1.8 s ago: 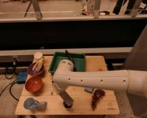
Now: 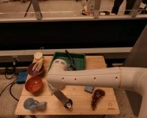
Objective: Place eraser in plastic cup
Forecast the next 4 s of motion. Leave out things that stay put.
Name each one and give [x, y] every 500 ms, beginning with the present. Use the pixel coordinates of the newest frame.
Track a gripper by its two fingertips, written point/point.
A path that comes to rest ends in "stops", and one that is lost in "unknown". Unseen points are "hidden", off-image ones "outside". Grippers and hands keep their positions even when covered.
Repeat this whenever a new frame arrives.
gray rectangular eraser: [61, 97] [58, 97] [51, 98] [42, 100] [38, 101] [35, 101] [31, 101] [30, 101] [30, 101]
robot gripper: [55, 94]/[59, 91] [52, 95]/[57, 91] [45, 96]/[50, 92] [36, 98]/[42, 94] [32, 99]/[37, 95] [28, 99]/[34, 95] [25, 99]/[31, 95] [24, 99]/[30, 95] [23, 100]/[29, 95]

